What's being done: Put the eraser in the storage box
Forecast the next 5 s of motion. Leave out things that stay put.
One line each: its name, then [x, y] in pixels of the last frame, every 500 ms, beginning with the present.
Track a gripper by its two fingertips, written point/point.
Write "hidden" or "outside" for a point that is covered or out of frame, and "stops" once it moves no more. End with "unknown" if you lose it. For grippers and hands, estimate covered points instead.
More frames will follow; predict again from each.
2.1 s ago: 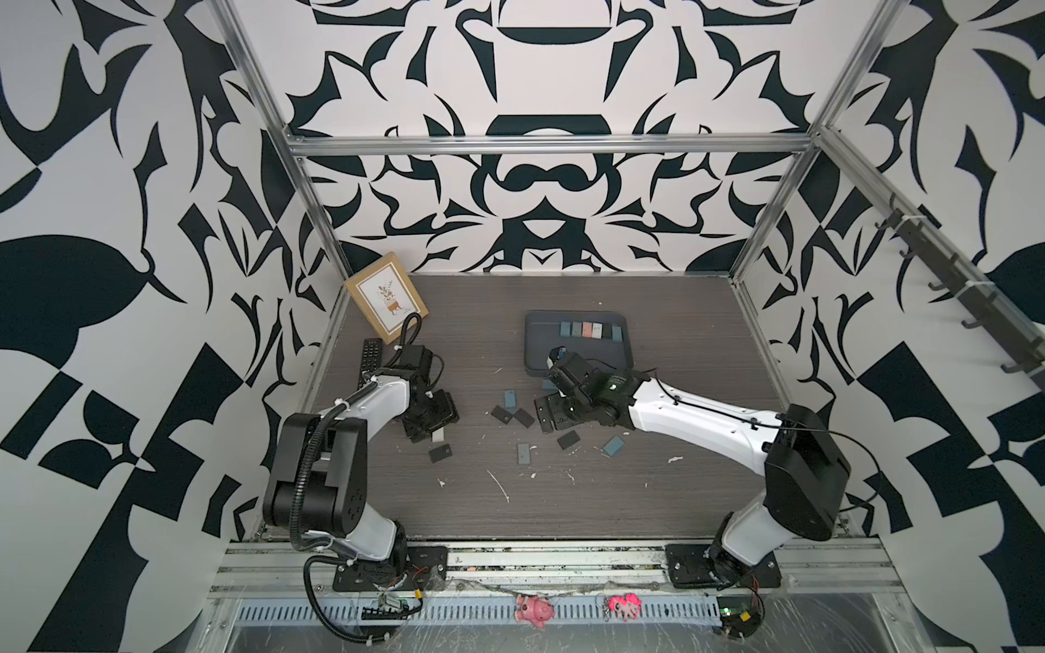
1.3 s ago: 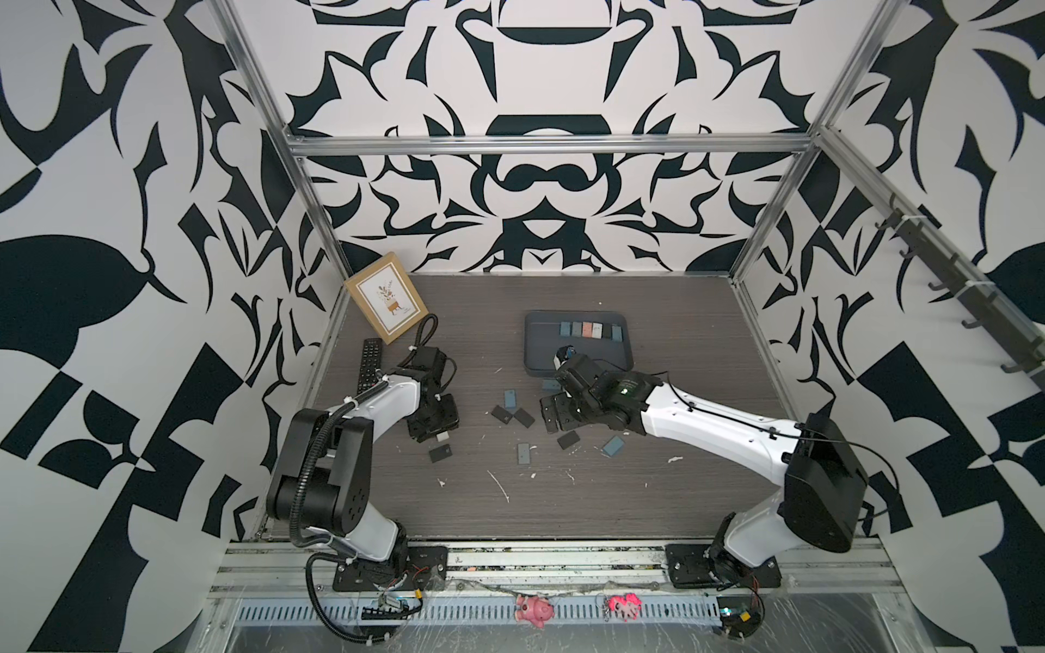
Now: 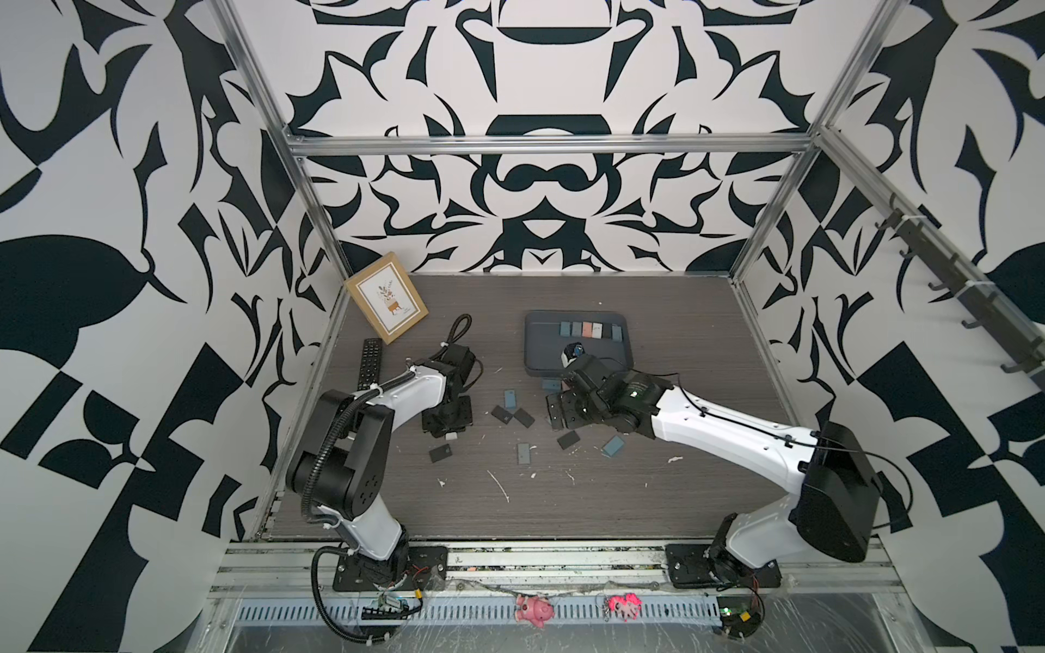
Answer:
white eraser: [451, 434] [463, 417] [472, 405] hidden hidden hidden hidden hidden hidden hidden [555, 330]
robot's left gripper: [448, 431]/[458, 430] [462, 421]/[472, 420] [472, 386]/[482, 385] [518, 331]/[526, 331] [545, 324]/[553, 325] [548, 328]/[557, 329] [548, 330]/[557, 330] [549, 328]/[559, 328] [548, 327]/[560, 327] [548, 328]/[560, 327] [548, 312]/[564, 310]
robot's right gripper: [549, 409]/[590, 398] [559, 395]/[601, 387] [570, 375]/[611, 371] [596, 355]/[636, 360] stops

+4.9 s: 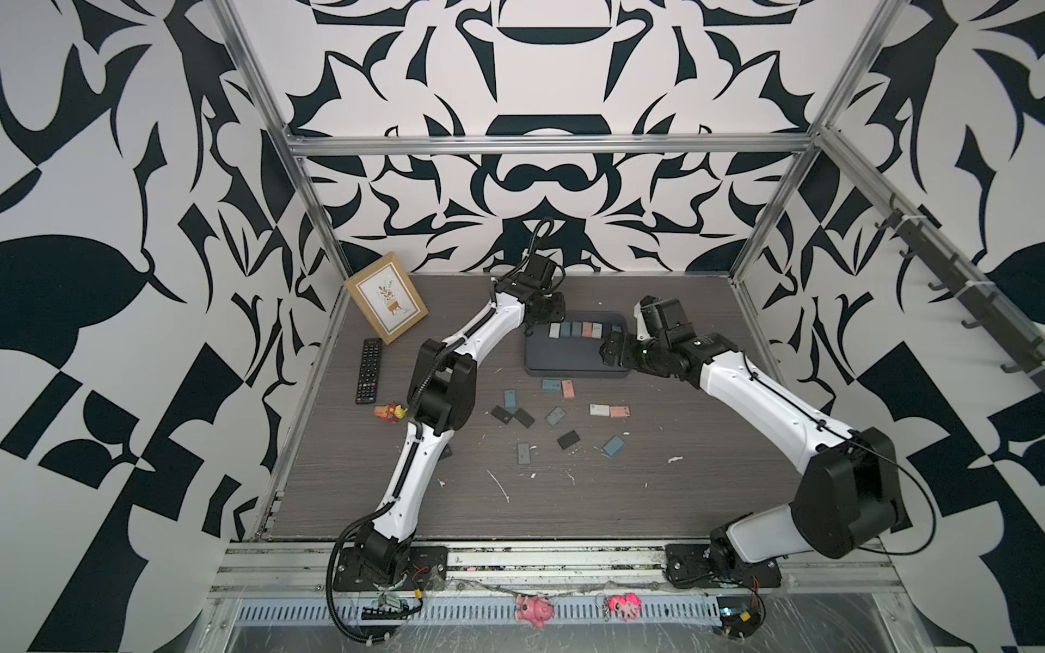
robot's left gripper: [549, 314]/[563, 313] [540, 310]/[562, 307] [520, 324]/[558, 317] [504, 360]/[542, 352] [493, 394]/[528, 383] [496, 404]/[529, 391] [501, 403]/[533, 390] stops
robot's right gripper: [601, 350]/[639, 359] [606, 353]/[646, 362] [616, 367]/[658, 375] [609, 397]/[652, 399] [596, 430]/[638, 428] [594, 445]/[632, 443] [598, 447]/[631, 453] [599, 442]/[625, 450] [598, 437]/[613, 440] [598, 436]/[609, 436] [594, 417]/[604, 416]

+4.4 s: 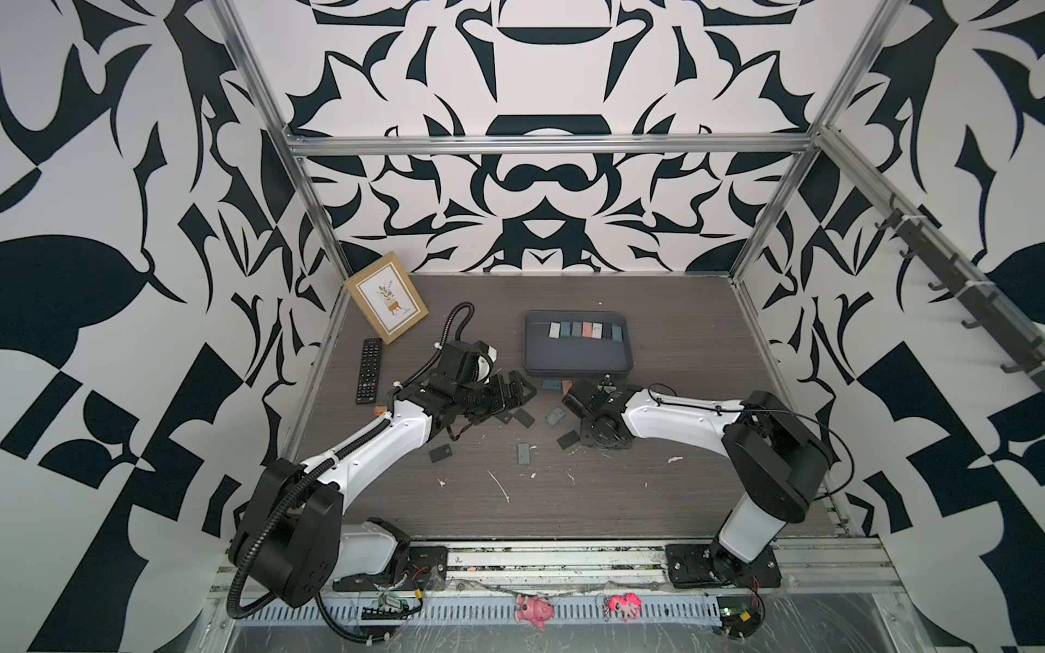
robot's left gripper: [503, 405]/[535, 391] [504, 403]/[535, 388] [499, 369]/[526, 350] [499, 357]/[521, 333] stops
robot's right gripper: [598, 436]/[609, 437] [595, 425]/[606, 425] [583, 358]/[593, 358] [548, 338]/[557, 338] [536, 334]/[545, 335] [538, 328]/[547, 330] [535, 321]/[545, 324] stops

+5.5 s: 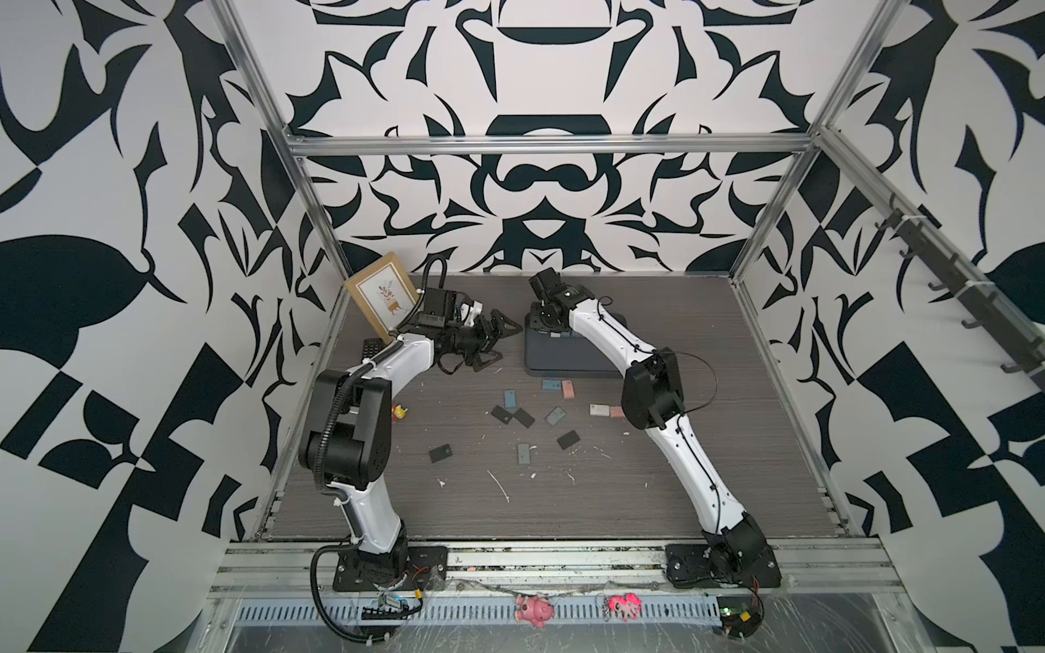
robot's right gripper: [537, 322]/[547, 323] [540, 325]/[549, 326] [540, 327]/[550, 328] [538, 329]/[551, 330] [535, 323]/[550, 325] [534, 326]/[549, 327] [533, 326]/[549, 327] [531, 326]/[548, 327] [530, 325]/[547, 327] [530, 325]/[547, 327] [531, 302]/[555, 304]

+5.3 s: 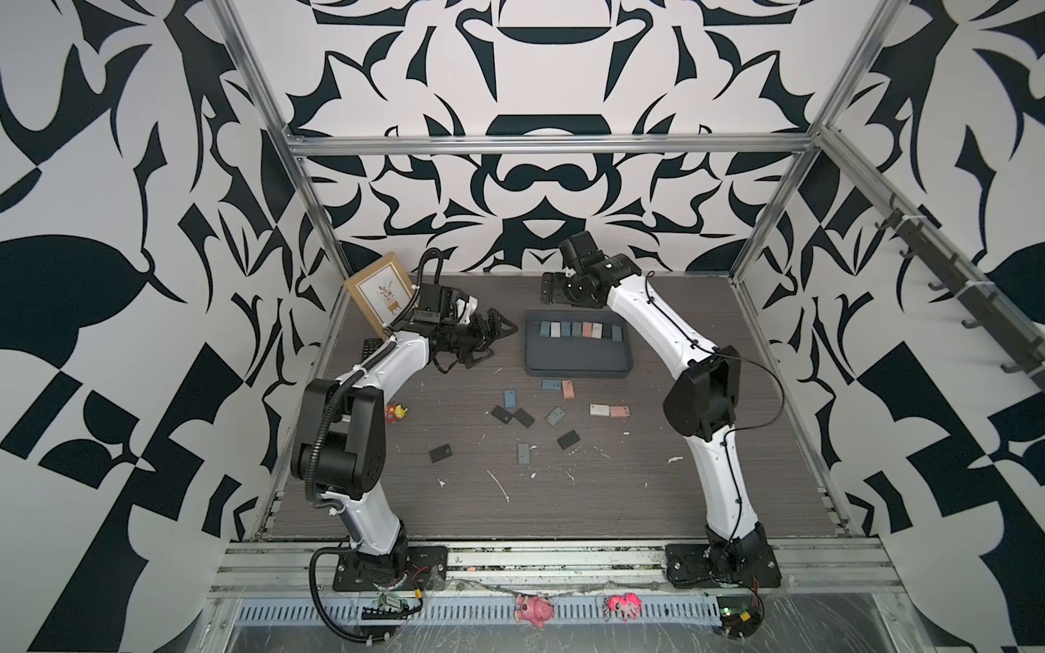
black eraser: [439, 452] [439, 452] [439, 452] [439, 452] [442, 451] [461, 438] [459, 433] stops
robot's left gripper: [493, 352]/[516, 329] [452, 367]/[488, 348] [420, 451]/[459, 428] [432, 463]/[467, 438] [452, 452]/[484, 426] [467, 434]/[501, 411] [443, 435]/[476, 421] [446, 436]/[470, 428] [449, 434]/[463, 430] stops
robot's right gripper: [543, 293]/[579, 296] [572, 333]/[612, 331] [555, 398]/[594, 386] [556, 404]/[595, 394] [560, 400]/[599, 391] [567, 392]/[606, 387] [567, 390]/[606, 384] [580, 375]/[618, 375] [603, 357]/[640, 364] stops

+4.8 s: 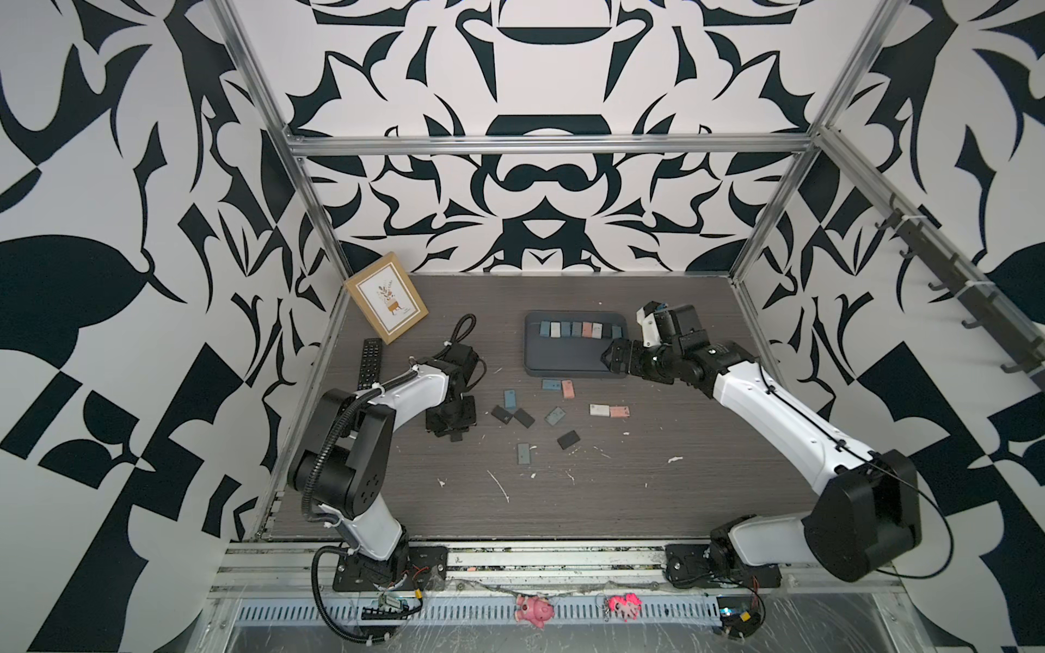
black eraser: [456, 433] [466, 409] [486, 362] hidden hidden hidden hidden hidden hidden hidden [529, 328]
robot's left gripper: [452, 431]/[462, 430] [462, 410]/[471, 409] [481, 361]/[491, 360] [527, 323]/[535, 323] [538, 322]/[546, 322] [532, 323]/[540, 323] [529, 324]/[537, 325] [528, 325]/[538, 326] [529, 327]/[540, 327] [523, 326]/[536, 326] [525, 323]/[549, 321]

